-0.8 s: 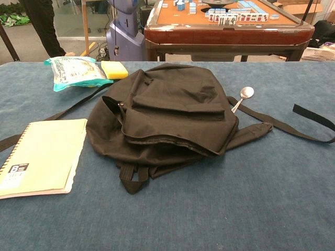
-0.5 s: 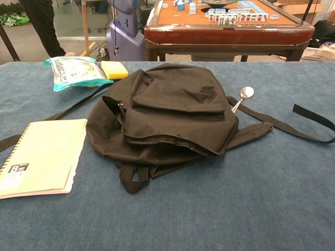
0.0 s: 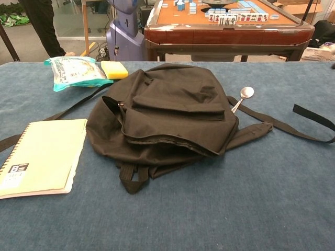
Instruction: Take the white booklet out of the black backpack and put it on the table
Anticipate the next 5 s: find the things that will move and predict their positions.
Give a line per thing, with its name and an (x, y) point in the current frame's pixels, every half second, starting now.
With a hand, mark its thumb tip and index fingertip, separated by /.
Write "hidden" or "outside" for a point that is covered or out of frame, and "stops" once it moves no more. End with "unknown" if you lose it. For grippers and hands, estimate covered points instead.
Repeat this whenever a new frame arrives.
black backpack: (163, 119) (163, 119) (163, 119) (163, 119) (163, 118) (166, 111) (169, 107) (169, 106) stops
left robot hand: outside outside outside outside outside (10, 92)/(36, 41) (114, 112)/(141, 75) (133, 114)/(152, 84) (146, 117)/(159, 94) (141, 125)/(156, 98) (138, 130)/(154, 101)
right robot hand: outside (224, 137)/(200, 77) (189, 129)/(174, 80) (164, 117)/(158, 82) (177, 86)/(177, 76) (199, 56)/(203, 42) (202, 48)/(206, 32) (197, 45)/(202, 31) (194, 42)/(199, 29) stops

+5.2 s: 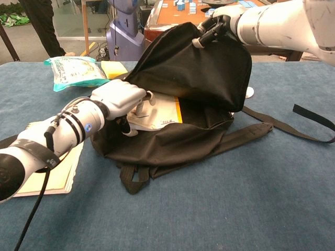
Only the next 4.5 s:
white booklet with yellow spine: (153, 106) (153, 105) (152, 102) (154, 97) (153, 89) (138, 73) (86, 38) (16, 29) (66, 72) (95, 107)
black backpack: (169, 104) (169, 105) (169, 104) (170, 103) (170, 103) (168, 105) (165, 111) (163, 119) stops
left robot hand: (137, 133)/(153, 104) (135, 131)/(152, 102) (135, 123)/(150, 99) (144, 108)/(150, 95) (147, 88)/(147, 78) (129, 52)/(125, 43) (79, 3)/(76, 0) outside (84, 56)/(81, 45) (71, 59)/(81, 31)
right robot hand: (194, 41)/(198, 29) (193, 43)/(198, 31) (191, 42)/(197, 31) (195, 38)/(201, 26) (197, 39)/(203, 28) (195, 47)/(201, 35) (191, 62)/(193, 44) (196, 85)/(188, 47) (254, 60)/(244, 18) (304, 57)/(294, 14)

